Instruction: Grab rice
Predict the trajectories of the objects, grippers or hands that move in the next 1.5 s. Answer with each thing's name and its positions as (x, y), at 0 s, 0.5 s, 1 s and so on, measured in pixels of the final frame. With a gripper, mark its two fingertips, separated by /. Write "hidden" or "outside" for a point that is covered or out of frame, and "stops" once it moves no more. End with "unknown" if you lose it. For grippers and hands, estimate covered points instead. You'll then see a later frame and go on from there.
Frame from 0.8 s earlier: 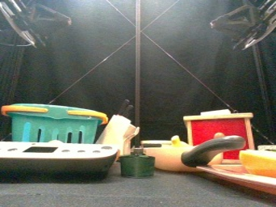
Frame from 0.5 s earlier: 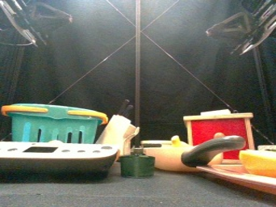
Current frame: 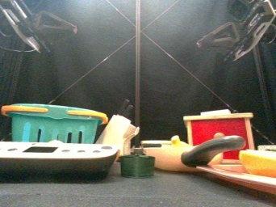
right gripper: (198, 43)/(199, 47) (199, 71)/(201, 73) (202, 85)/(206, 93) (207, 92)/(213, 104)

